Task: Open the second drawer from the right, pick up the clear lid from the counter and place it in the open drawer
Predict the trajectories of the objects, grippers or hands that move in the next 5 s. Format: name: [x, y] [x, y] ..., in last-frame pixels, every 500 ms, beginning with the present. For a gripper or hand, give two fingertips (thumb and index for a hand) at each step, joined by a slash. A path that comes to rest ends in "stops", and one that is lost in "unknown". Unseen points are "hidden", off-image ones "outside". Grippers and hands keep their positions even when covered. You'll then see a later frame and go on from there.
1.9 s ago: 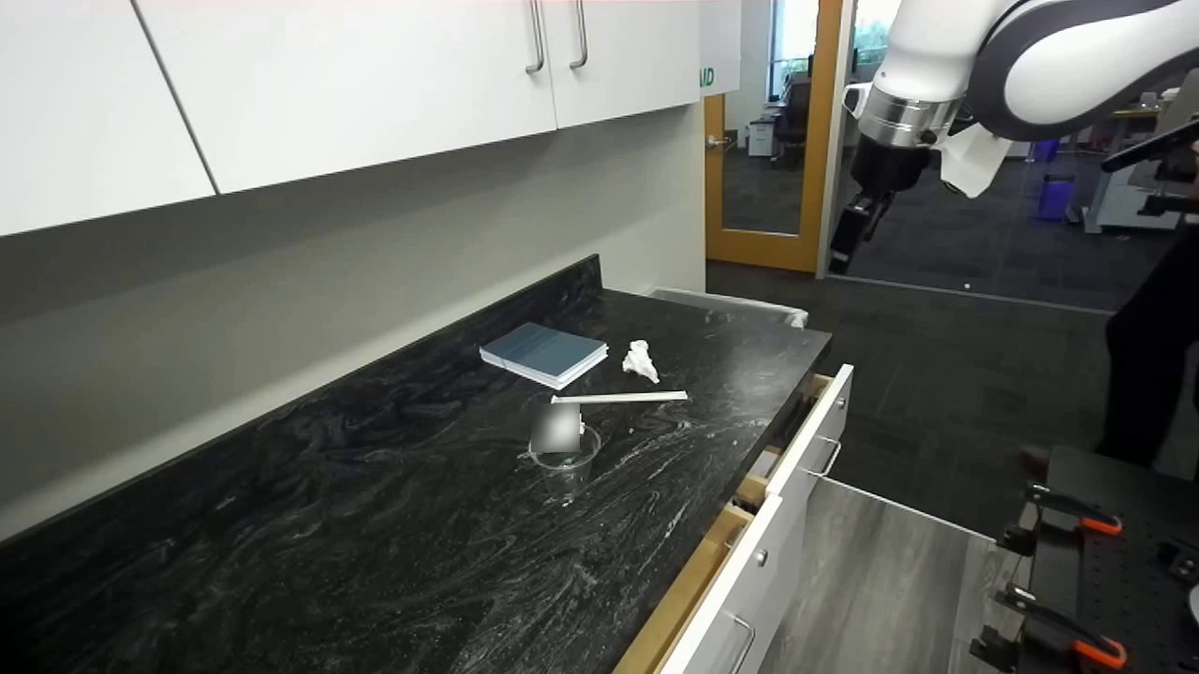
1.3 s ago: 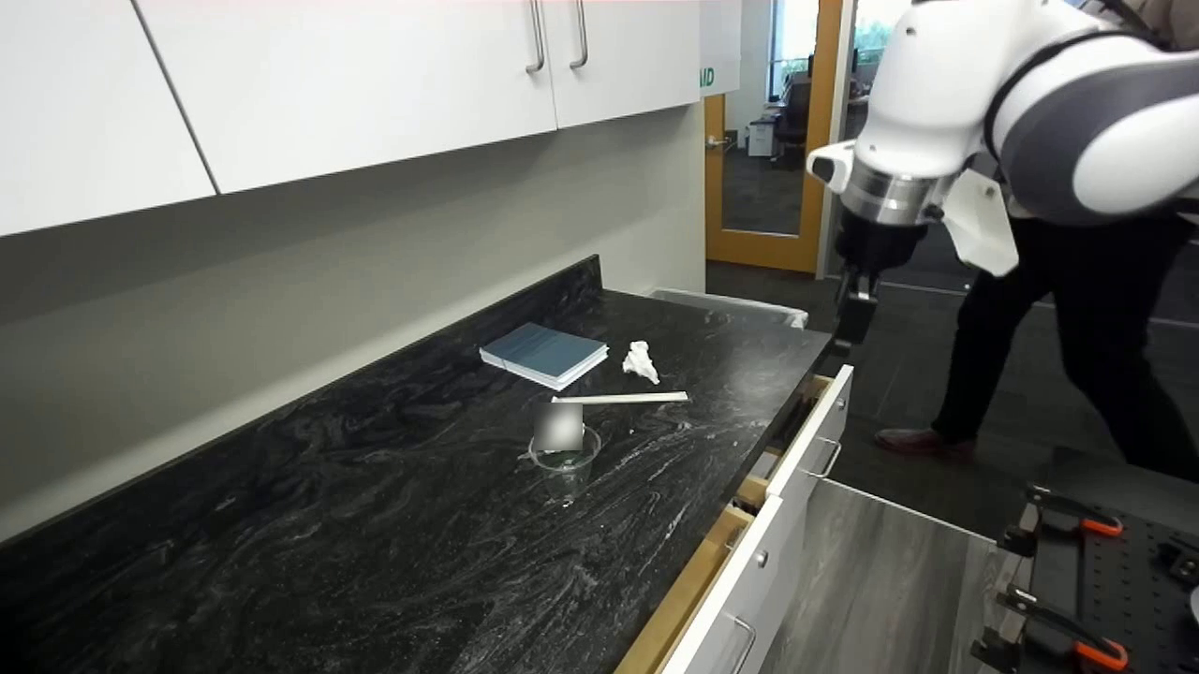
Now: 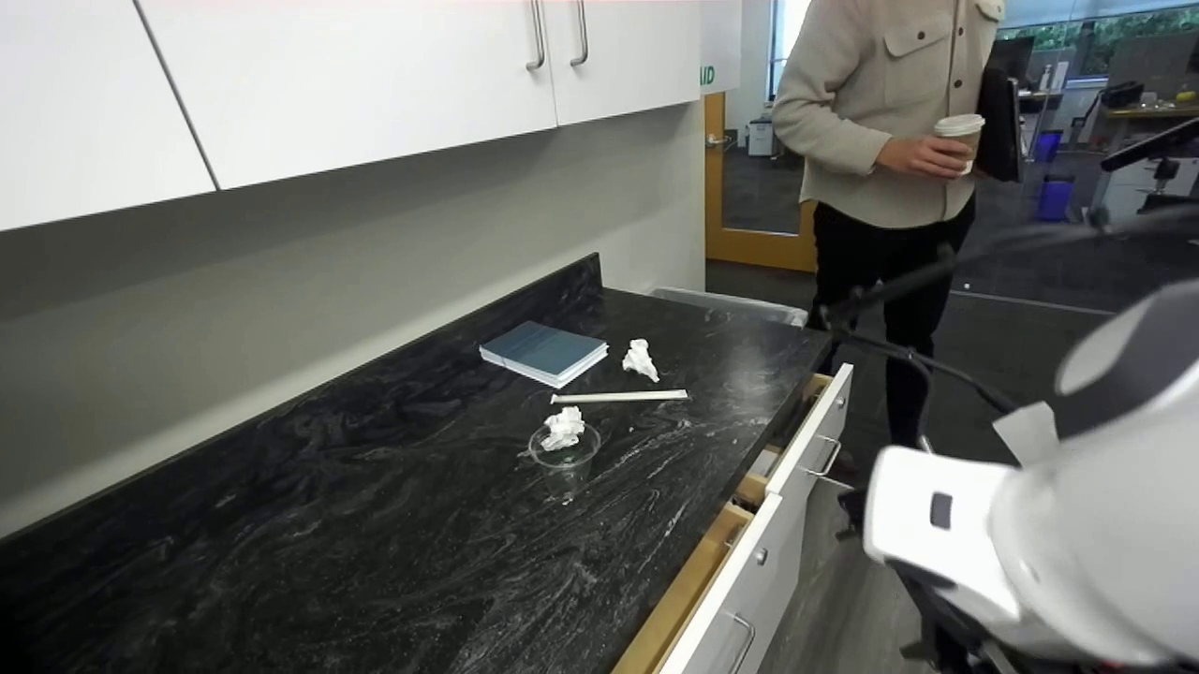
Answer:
wooden drawer with white front: [712, 603] [712, 603] [712, 603] [712, 603] [712, 603] [712, 603] [712, 603] [712, 603] [713, 604] [722, 605] [746, 607]
white coffee cup: [957, 144] [996, 132] [1010, 117] [1036, 113] [1105, 106] [1170, 92] [1158, 92] [1150, 92] [1147, 92] [1149, 89] [1175, 75]
human hand: [942, 137]/[972, 150] [984, 127]/[1013, 134] [1003, 112]/[1029, 116] [1031, 106]/[1054, 110] [1104, 99]/[1126, 102] [1172, 84]/[1193, 88] [1160, 84]/[1181, 87] [1151, 84]/[1172, 87] [1147, 85]/[1167, 89] [1149, 82]/[1169, 86] [1175, 69]/[1195, 73]
gripper: [846, 538]/[908, 641] [802, 653]/outside [799, 657]/outside outside [779, 672]/outside [768, 650]/outside [746, 620]/outside [717, 650]/outside [715, 665]/outside outside outside

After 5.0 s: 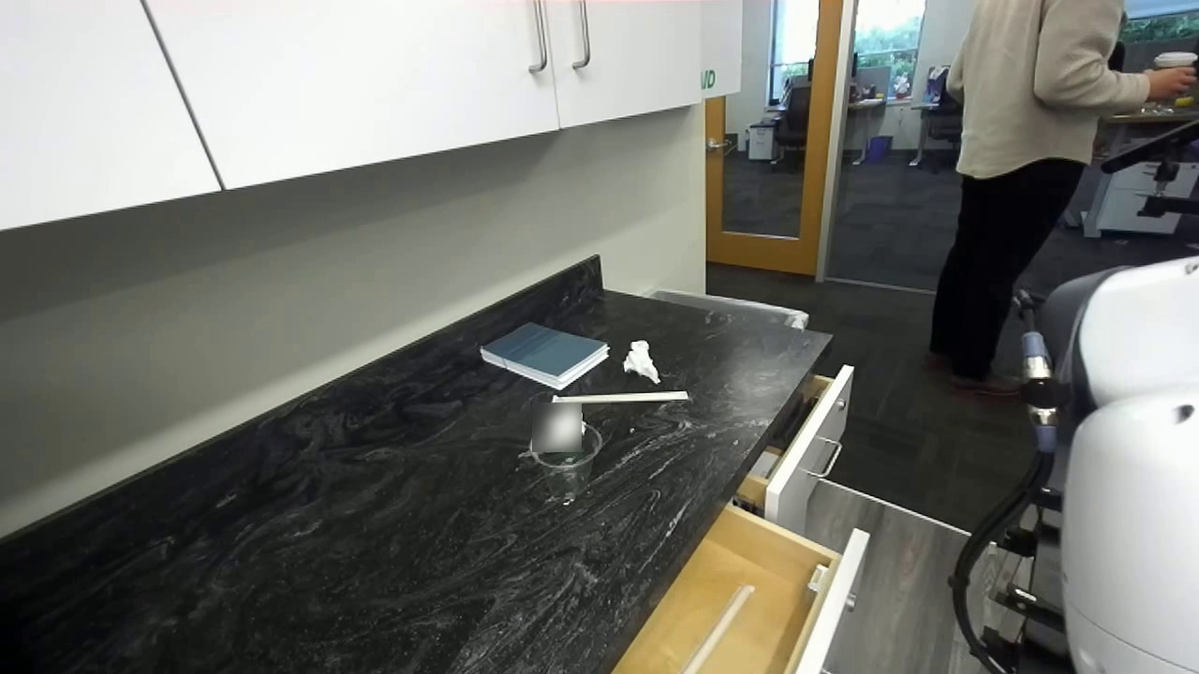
wooden drawer with white front: [746, 607] [784, 612] [800, 616] stops
white coffee cup: [1175, 75] [1182, 75] [1165, 95] [1147, 102] [1138, 103] [1138, 102] [1132, 104] [1130, 105] [1130, 105] [1135, 103] hidden
human hand: [1175, 69]/[1195, 73] [1179, 66]/[1195, 70] [1165, 83]/[1186, 87] [1146, 93]/[1165, 96] [1136, 95]/[1155, 98] [1136, 95]/[1155, 97] [1131, 97]/[1148, 100] [1128, 96]/[1145, 99] [1128, 97]/[1145, 101] [1137, 96]/[1153, 99] outside
gripper: outside outside outside outside outside [907, 622]/outside [779, 412]/[725, 487] [753, 363]/[698, 419] [730, 347]/[670, 388] [653, 352]/[599, 373] [619, 428]/[567, 447]

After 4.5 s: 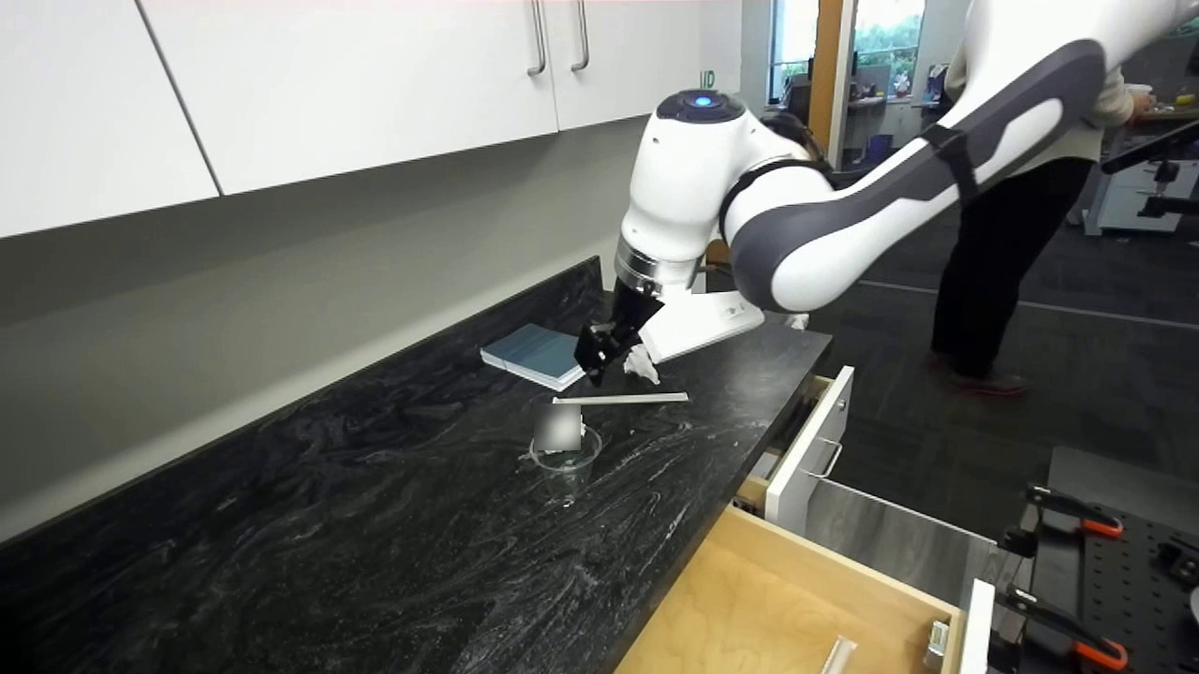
clear plastic lid: [564, 447] [564, 447] [564, 447] [563, 448] [559, 452] [561, 454] [606, 453] [773, 498] [855, 535] [831, 580] [789, 616]
gripper: [650, 357]/[596, 377] [618, 430]/[566, 449] [609, 426]/[556, 444] [619, 433]/[569, 450] [602, 452]/[582, 459] [583, 455]/[580, 456] [627, 437]/[624, 439] [812, 474]/[810, 478] [871, 503]/[869, 506] [841, 550]/[839, 553] [789, 562]/[774, 583]

